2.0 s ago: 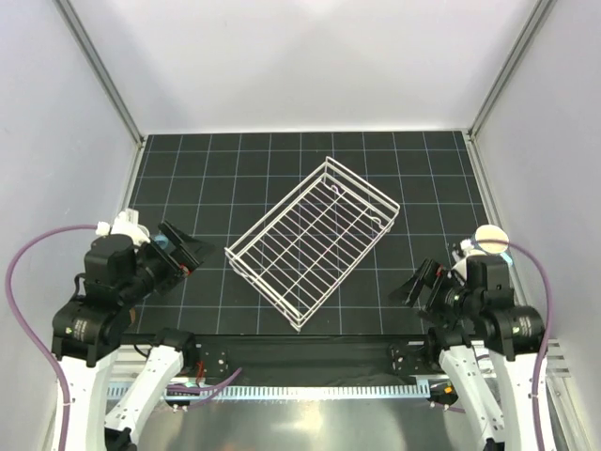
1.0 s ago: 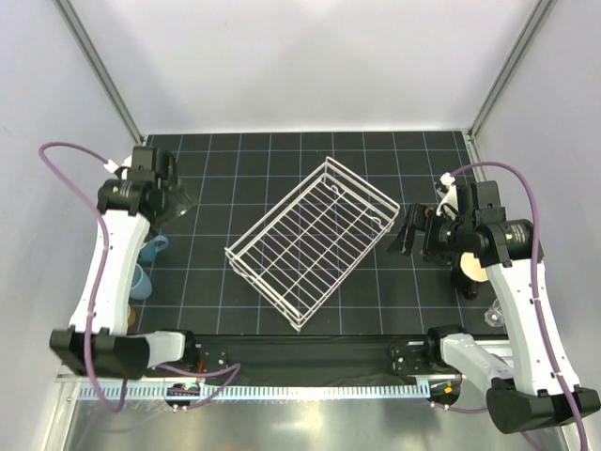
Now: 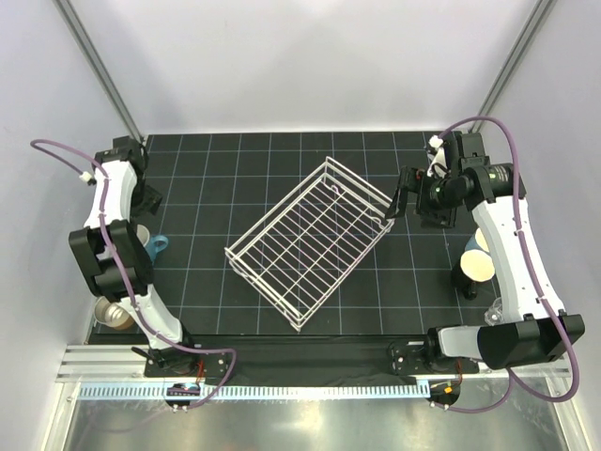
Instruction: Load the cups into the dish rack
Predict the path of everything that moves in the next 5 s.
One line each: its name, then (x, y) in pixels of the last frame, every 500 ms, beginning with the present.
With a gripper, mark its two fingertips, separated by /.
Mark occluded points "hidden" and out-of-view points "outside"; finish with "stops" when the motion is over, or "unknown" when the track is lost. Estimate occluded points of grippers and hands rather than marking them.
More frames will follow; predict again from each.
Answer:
blue flower mug: (146, 244) (146, 244) (146, 244) (149, 242) (194, 201) (270, 175) (311, 169) (340, 169) (369, 169) (363, 182) (336, 203)
robot's left gripper: (135, 234)/(151, 216) (136, 237)/(148, 223) (141, 235)/(145, 229) (151, 230)/(151, 230) (203, 185)/(203, 185) (271, 158)/(271, 158) (337, 155)/(337, 155) (362, 159)/(362, 159) (370, 166)/(370, 166) (346, 181)/(351, 177) (257, 206)/(271, 196)
robot's right gripper: (388, 217)/(420, 225) (388, 216)/(421, 225) (394, 218)/(427, 226) (394, 225)/(427, 232) (379, 244)/(408, 249) (364, 225)/(384, 231) (355, 198)/(363, 209) (357, 189)/(360, 198) (357, 192)/(357, 195) (354, 204)/(354, 206) (337, 226)/(339, 226)

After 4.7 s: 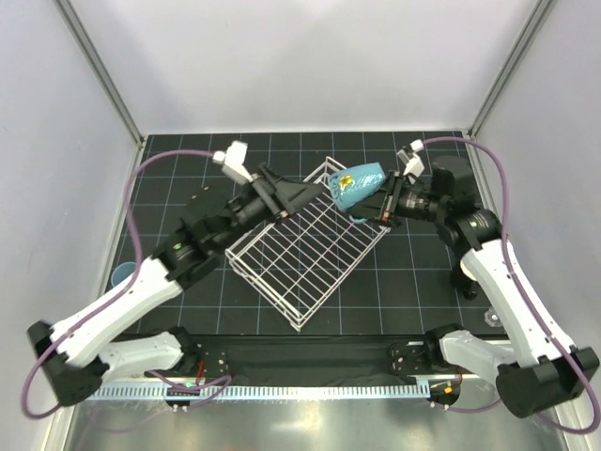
blue flower mug: (357, 188) (316, 217) (283, 238) (264, 247) (260, 251) (256, 253) stops
robot's left gripper: (312, 192)/(321, 186) (229, 220)/(244, 209) (202, 235)/(215, 222) (199, 235)/(213, 222) (197, 237)/(212, 224) (192, 239)/(206, 226) (186, 240)/(201, 226) (193, 240)/(209, 226) (175, 242)/(197, 224) (175, 241)/(203, 226) (169, 256)/(196, 237)
robot's right gripper: (348, 212)/(350, 213) (328, 236)/(331, 235) (291, 255)/(293, 253) (280, 261)/(282, 258) (277, 262)/(279, 259) (270, 267)/(272, 264) (269, 267)/(272, 264) (275, 278)/(284, 267) (276, 270)/(291, 254) (297, 267)/(316, 248) (308, 265)/(329, 247)

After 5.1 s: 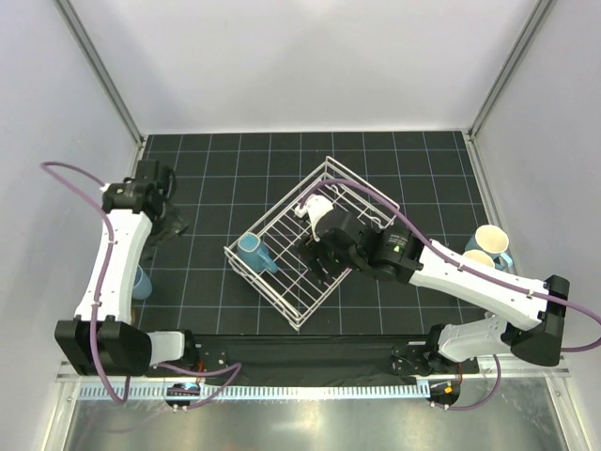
plain light blue cup: (133, 281) (133, 281) (133, 281) (139, 278) (147, 273) (198, 205) (284, 144) (326, 151) (331, 155) (332, 160) (332, 164)
robot's left gripper: (151, 256)/(176, 236) (119, 273)/(140, 252) (130, 269)/(148, 251) (142, 275)/(150, 267) (157, 261)/(157, 261) (204, 190)/(204, 190) (281, 135)/(281, 135) (318, 146)/(318, 146) (324, 151)/(324, 151) (321, 160)/(321, 160) (322, 162)/(322, 162)
robot's right gripper: (310, 266)/(330, 248) (311, 263)/(332, 244) (316, 265)/(336, 245) (317, 262)/(338, 243) (318, 261)/(339, 242) (318, 251)/(340, 234) (325, 214)/(348, 203) (340, 189)/(361, 180) (341, 178)/(359, 170) (335, 167)/(347, 164) (334, 162)/(342, 162)

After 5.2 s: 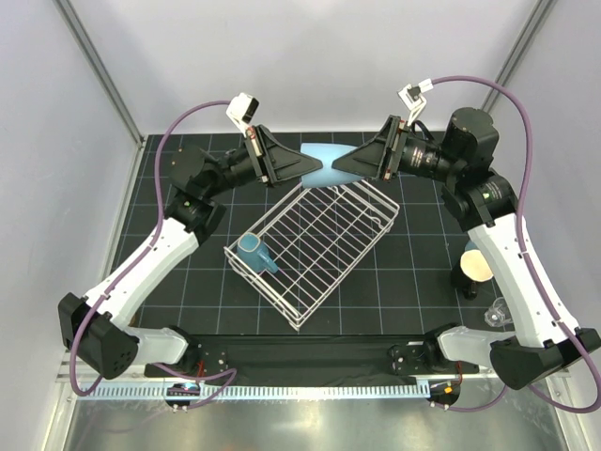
plain light blue cup: (332, 165) (331, 169) (330, 193) (305, 247) (300, 263) (299, 283) (299, 289) stops
robot's left gripper: (322, 163)/(322, 163) (322, 172)/(322, 166) (261, 180)/(277, 168) (211, 199)/(233, 182) (206, 204)/(229, 186) (206, 207)/(227, 189) (207, 207)/(228, 189) stops
robot's right gripper: (334, 163)/(342, 164) (334, 163)/(342, 164) (329, 188)/(346, 189) (302, 246)/(324, 235) (294, 263)/(314, 248) (293, 283)/(311, 266) (292, 291)/(308, 272) (291, 295)/(307, 276) (291, 295)/(306, 276) (291, 296)/(307, 275) (290, 289)/(309, 265)

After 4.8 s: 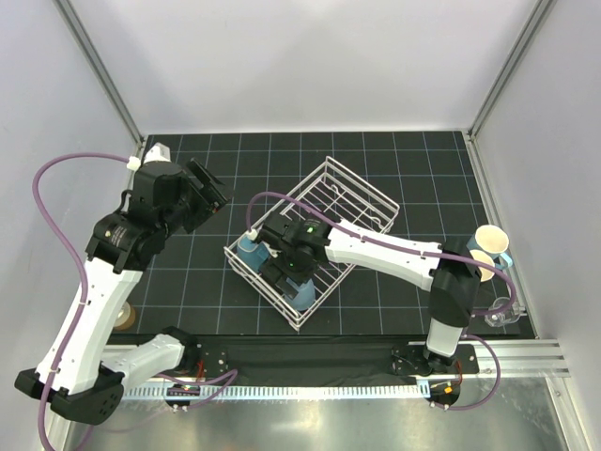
cream cup with brown band: (116, 312) (116, 312) (116, 312) (116, 312) hidden hidden hidden hidden (158, 240) (232, 167) (301, 148)
robot's left gripper: (211, 209)/(232, 191) (202, 215)/(224, 195) (140, 250)/(160, 222) (109, 286)/(128, 255) (109, 296)/(128, 270) (111, 302)/(131, 279) (119, 303)/(131, 289) (131, 292)/(131, 292) (155, 226)/(155, 226) (218, 147)/(218, 147) (283, 139)/(283, 139)
robot's right gripper: (291, 295)/(309, 272) (289, 261)/(312, 238) (317, 234)/(344, 215) (313, 242)/(338, 223) (319, 246)/(344, 226) (320, 246)/(346, 227) (320, 246)/(346, 227) (320, 246)/(346, 227) (318, 247)/(343, 228) (312, 247)/(338, 230) (317, 229)/(341, 209)

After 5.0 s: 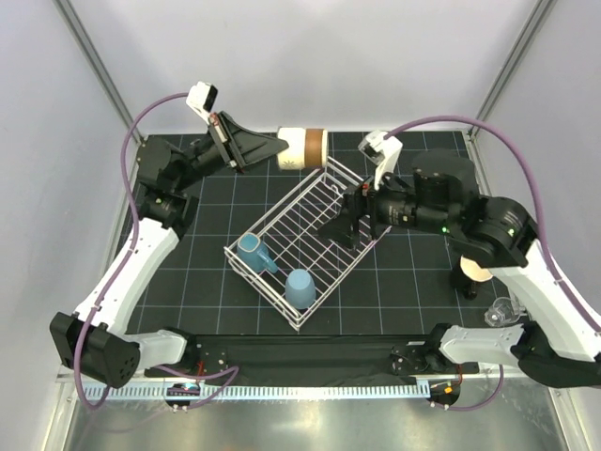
cream cup with brown band: (302, 148) (329, 176) (336, 185) (335, 188) (335, 191) (334, 191) (331, 188) (333, 180) (359, 194) (364, 204) (363, 216)
robot's left gripper: (286, 141)/(286, 141) (314, 171)/(314, 171) (322, 178)/(322, 178) (322, 180)/(322, 180) (323, 184)/(323, 184) (322, 182)/(322, 182) (321, 187)/(317, 180) (257, 195)/(272, 184) (236, 227)/(257, 218) (241, 228)/(262, 218) (241, 213)/(262, 204)
robot's right gripper: (319, 228)/(342, 207) (334, 206)/(363, 189) (335, 204)/(362, 183) (333, 208)/(358, 186) (332, 206)/(355, 185) (328, 209)/(348, 190) (331, 206)/(350, 190) (326, 188)/(351, 183) (350, 200)/(375, 203) (353, 208)/(377, 211) (354, 220)/(377, 223)

